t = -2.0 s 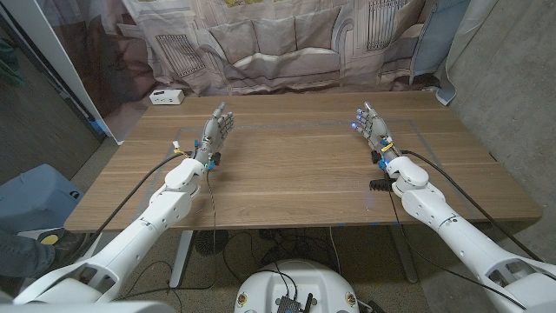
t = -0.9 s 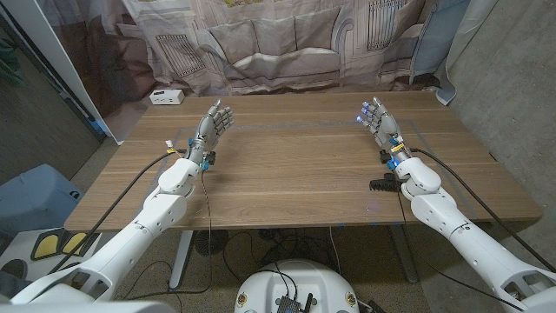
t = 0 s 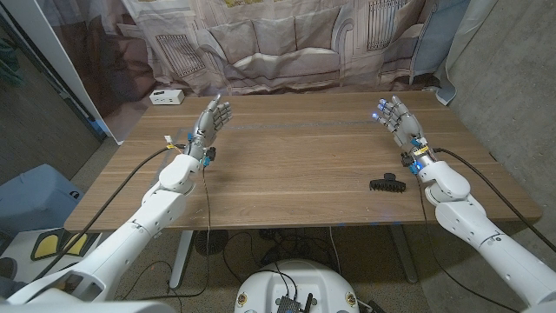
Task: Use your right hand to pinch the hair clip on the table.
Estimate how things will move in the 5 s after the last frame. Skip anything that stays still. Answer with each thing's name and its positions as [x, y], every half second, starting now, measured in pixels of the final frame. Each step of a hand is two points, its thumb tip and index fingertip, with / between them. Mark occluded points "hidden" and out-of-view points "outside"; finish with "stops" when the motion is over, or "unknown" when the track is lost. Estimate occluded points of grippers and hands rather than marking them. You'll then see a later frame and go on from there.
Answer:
left robot hand: [219, 95]/[228, 103] [216, 92]/[226, 101] [213, 90]/[224, 100] [211, 89]/[222, 98] [216, 88]/[225, 98] [220, 87]/[230, 96] [225, 85]/[233, 95] [226, 87]/[234, 96] stops
right robot hand: [394, 96]/[382, 102] [399, 102]/[390, 105] [404, 108]/[398, 108] [408, 114]/[406, 112] [412, 124]/[414, 117] [418, 134]/[421, 124] [417, 142]/[424, 126] [411, 148]/[421, 126] [404, 153]/[417, 126] [400, 158]/[411, 127] [398, 161]/[406, 128]

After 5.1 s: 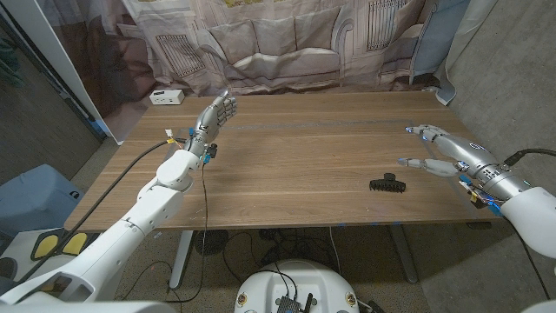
right robot hand: [398, 161]/[406, 129] [394, 163]/[400, 131] [393, 168]/[398, 137] [392, 173]/[396, 142] [390, 176]/[393, 147] [387, 179]/[390, 152] [387, 181]/[388, 156] [387, 183]/[386, 159] [388, 186]/[386, 163] [388, 187]/[385, 166] [389, 189]/[385, 170]

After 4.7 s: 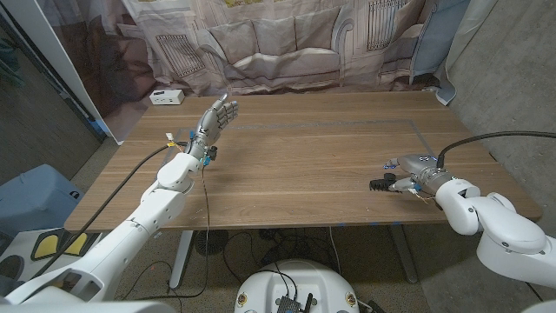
right robot hand: [388, 188]/[384, 167] [389, 189]/[385, 171] [390, 189]/[386, 174] [390, 188]/[387, 175] [391, 186]/[387, 175] [392, 185]/[388, 173] [391, 182]/[388, 171] [389, 179]/[388, 168] [390, 176]/[388, 168] [390, 173]/[389, 166] [390, 170]/[390, 164]

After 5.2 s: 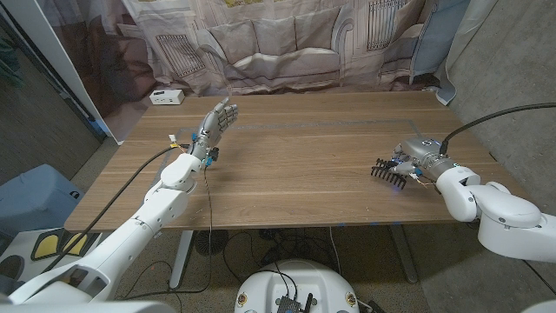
black claw hair clip: [389, 172] [391, 170] [391, 167] [391, 163] [391, 160] [391, 158] [392, 158] stops
left robot hand: [228, 97]/[235, 105] [225, 96]/[233, 105] [226, 94]/[233, 103] [226, 93]/[233, 101] [228, 91]/[235, 100] [229, 90]/[236, 98] [230, 88]/[237, 96] stops
right robot hand: [390, 170]/[390, 163] [391, 168]/[392, 162] [392, 164]/[393, 158] [392, 161]/[393, 154] [391, 158]/[393, 151] [392, 156]/[393, 150] [393, 156]/[395, 150] stops

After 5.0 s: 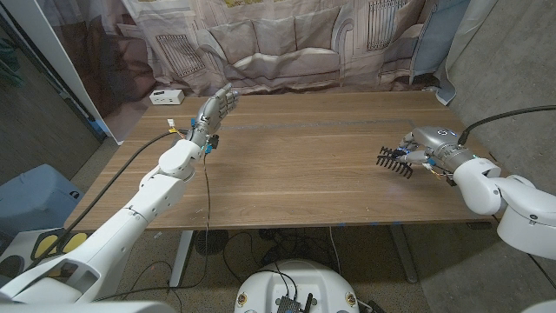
black claw hair clip: [395, 161] [395, 165] [396, 168] [397, 173] [396, 175] [395, 176] stops
right robot hand: [396, 158]/[397, 153] [396, 162]/[396, 156] [399, 165]/[396, 160] [399, 171]/[397, 165] [398, 175]/[396, 168] [398, 176]/[395, 168] [397, 178]/[396, 169] [396, 179]/[395, 168] [394, 180]/[394, 169] stops

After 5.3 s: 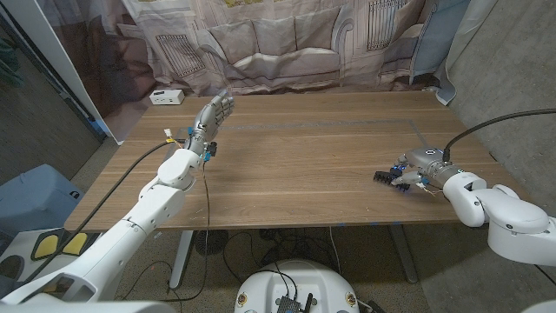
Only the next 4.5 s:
right robot hand: [392, 183]/[392, 170] [392, 183]/[392, 171] [392, 184]/[393, 171] [392, 184]/[393, 170] [393, 184]/[394, 165] [392, 185]/[394, 163] [386, 181]/[392, 158] [380, 164]/[391, 150] [376, 149]/[391, 141] [376, 138]/[390, 130]

